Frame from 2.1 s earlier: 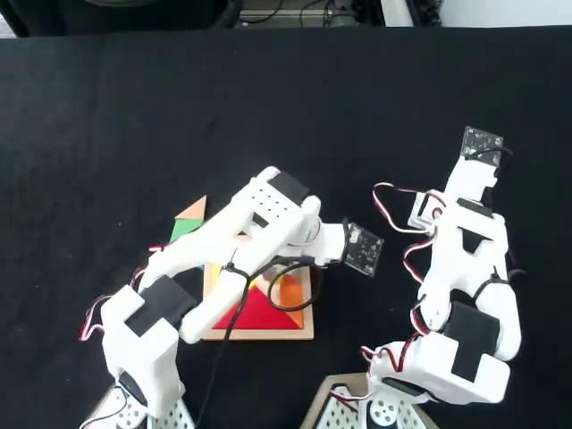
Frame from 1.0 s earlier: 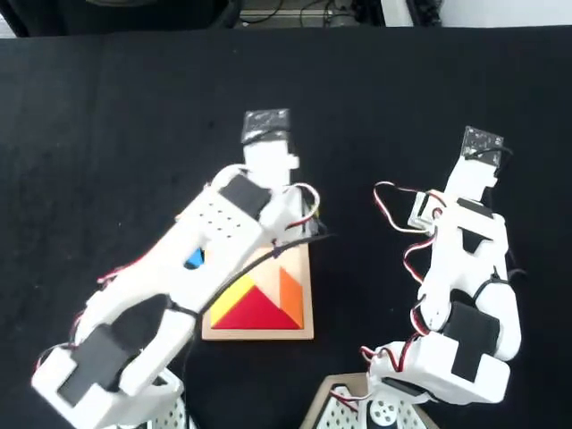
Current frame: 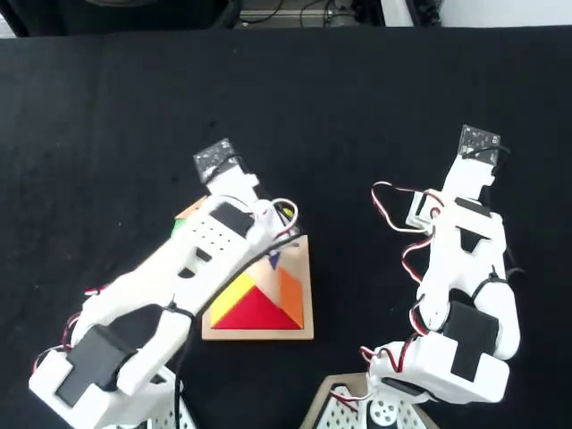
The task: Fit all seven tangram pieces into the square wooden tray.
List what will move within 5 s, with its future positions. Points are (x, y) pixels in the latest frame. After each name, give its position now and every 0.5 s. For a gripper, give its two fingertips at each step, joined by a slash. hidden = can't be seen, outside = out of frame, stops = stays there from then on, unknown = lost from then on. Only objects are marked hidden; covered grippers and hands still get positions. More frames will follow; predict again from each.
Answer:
purple triangle: (273, 249) (283, 253) (290, 257) (293, 262) (294, 260) (294, 259) (294, 258) (294, 258) (292, 259) (286, 262) (288, 262)
left gripper: (266, 254)/(285, 241) (277, 259)/(294, 246) (282, 263)/(299, 249) (285, 269)/(308, 249) (285, 269)/(333, 231) (223, 253)/(279, 197) (153, 257)/(198, 206) (117, 282)/(134, 258) stops
right gripper: (437, 242)/(448, 245) (433, 241)/(444, 244) (433, 241)/(444, 244) (432, 241)/(443, 243) (428, 240)/(438, 241) (424, 240)/(434, 241) (391, 242)/(402, 240) (333, 253)/(342, 247) (308, 264)/(317, 258) (298, 262)/(307, 255) (281, 268)/(289, 261)

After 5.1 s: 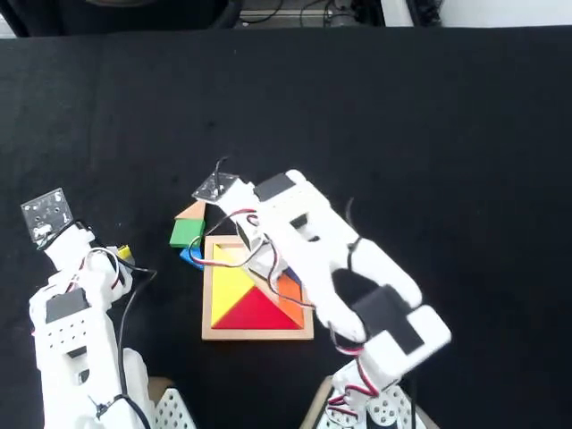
green square: (187, 233) (187, 233) (187, 233) (187, 233) (187, 233) (187, 233) (180, 234) (173, 235) (170, 236) stops
left gripper: (117, 281)/(133, 259) (117, 281)/(133, 259) (117, 281)/(133, 259) (106, 282)/(120, 261) (62, 303)/(76, 285) (64, 309)/(79, 293) (74, 311)/(93, 297) (77, 313)/(97, 298) stops
right gripper: (278, 271)/(286, 264) (278, 264)/(286, 256) (273, 258)/(282, 251) (264, 244)/(272, 237) (253, 233)/(261, 226) (223, 223)/(235, 210) (198, 224)/(212, 204) (188, 227)/(200, 202) (189, 224)/(198, 199) (192, 220)/(200, 196) (196, 215)/(202, 194)

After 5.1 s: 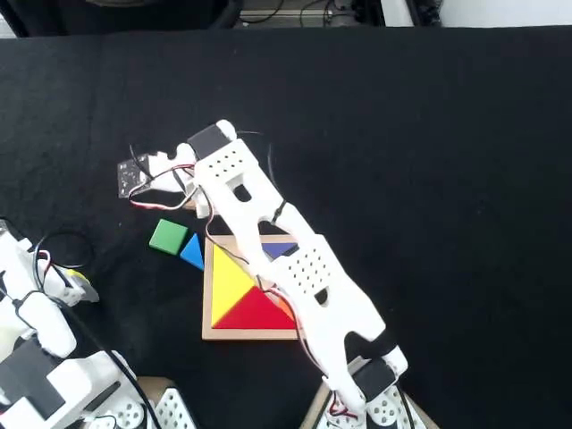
right gripper: (197, 214)/(202, 193) (194, 217)/(200, 196) (192, 219)/(199, 200) (193, 217)/(199, 199) (198, 209)/(204, 191) (203, 201)/(209, 184) (225, 181)/(237, 168) (250, 209)/(266, 201) (261, 257)/(275, 249) (262, 261)/(278, 255) (260, 279)/(276, 275)

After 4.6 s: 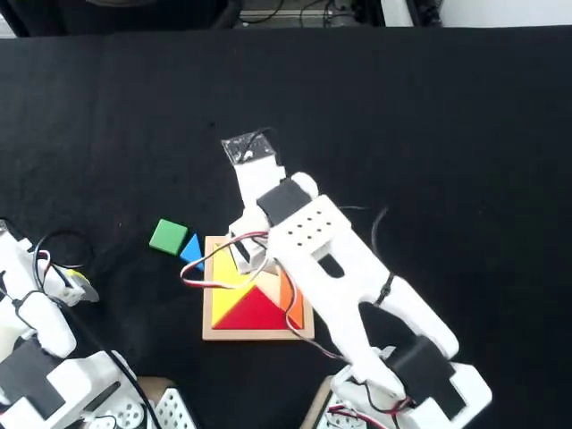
small tan triangle: hidden hidden (271, 283) (275, 284) hidden hidden hidden hidden (299, 285) (301, 290) (300, 292)
square wooden tray: (257, 287) (257, 287) (257, 287) (263, 287) (284, 285) (284, 285) (284, 285) (284, 285) (284, 285) (286, 289) (287, 291)
large yellow triangle: (228, 286) (228, 286) (228, 286) (233, 285) (256, 280) stops
large red triangle: (256, 313) (256, 313) (256, 313) (261, 313) (281, 311) (281, 311) (281, 311) (281, 311) (281, 311) (281, 314) (280, 316)
orange parallelogram: (290, 297) hidden (290, 297) (290, 298) hidden (316, 300) (316, 300) (316, 300) (316, 300) (318, 306) (318, 307)
right gripper: (262, 260)/(278, 255) (259, 284)/(275, 281) (264, 281)/(280, 279) (269, 281)/(286, 278) (269, 279)/(290, 277) (264, 260)/(285, 257) (268, 257)/(289, 254) (278, 265)/(299, 262) (289, 273)/(308, 270) (295, 268)/(313, 267) (287, 258)/(302, 255)

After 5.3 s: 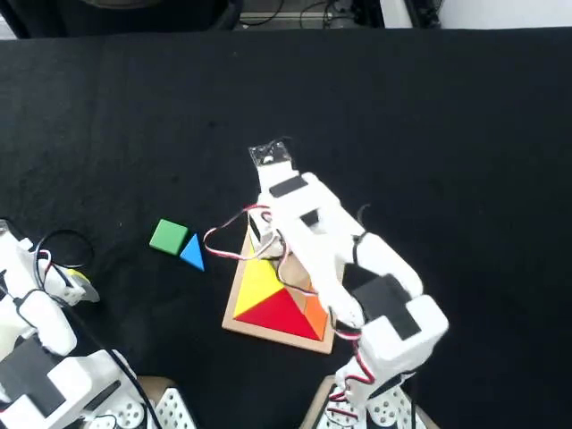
purple triangle: hidden (307, 251) (298, 236) (296, 233) (296, 233) (296, 233) (296, 233) (296, 233) (296, 233) hidden hidden
small tan triangle: (299, 290) (290, 277) (284, 264) (282, 261) (282, 261) (282, 261) (282, 261) (282, 261) hidden (282, 261) (282, 261)
green square: (168, 237) (168, 237) (168, 237) (168, 237) hidden hidden hidden hidden (245, 254) hidden hidden
square wooden tray: (286, 290) (276, 280) (271, 267) stops
large yellow triangle: (257, 282) (248, 278) (242, 268) stops
large red triangle: (280, 315) (276, 305) (272, 291) (271, 289) (271, 289) hidden hidden (271, 289) stops
orange parallelogram: (317, 306) (310, 290) (304, 273) (303, 269) (303, 269) (303, 269) (303, 269) hidden (303, 269) stops
left gripper: (77, 313)/(97, 298) (77, 313)/(97, 298) (77, 313)/(97, 298) (75, 314)/(95, 299) (47, 342)/(63, 326) (44, 354)/(62, 339) stops
right gripper: (275, 257)/(289, 253) (250, 246)/(262, 240) (232, 226)/(243, 219) (202, 226)/(218, 214) (168, 256)/(189, 229) (160, 255)/(183, 227) (161, 251)/(181, 227) (167, 233)/(185, 211) (210, 245)/(229, 224) (252, 257)/(271, 238) (263, 252)/(282, 233)

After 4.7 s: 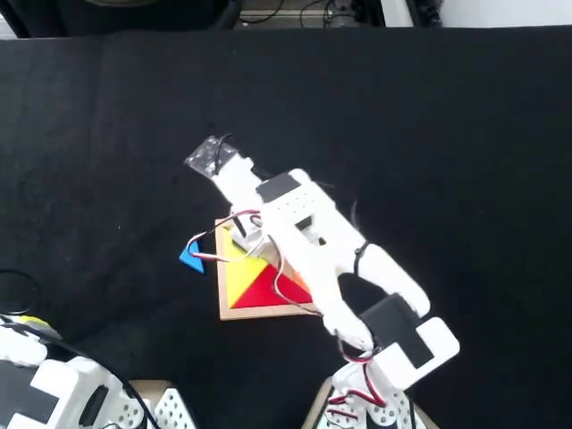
small tan triangle: (282, 261) (282, 261) (282, 261) (283, 262) (284, 262) (285, 263) (285, 263) (285, 263) (286, 265) (289, 271) (290, 272)
orange parallelogram: (303, 269) (303, 269) (303, 269) (304, 270) (304, 270) (305, 271) (305, 271) (305, 271) (306, 274) (309, 281) (309, 282)
right gripper: (263, 253)/(282, 234) (263, 252)/(282, 233) (263, 250)/(282, 231) (263, 252)/(283, 233) (263, 254)/(283, 234) (263, 255)/(284, 235) (263, 255)/(285, 234) (257, 244)/(278, 223) (256, 238)/(273, 221) (256, 240)/(270, 225) (253, 236)/(267, 222)

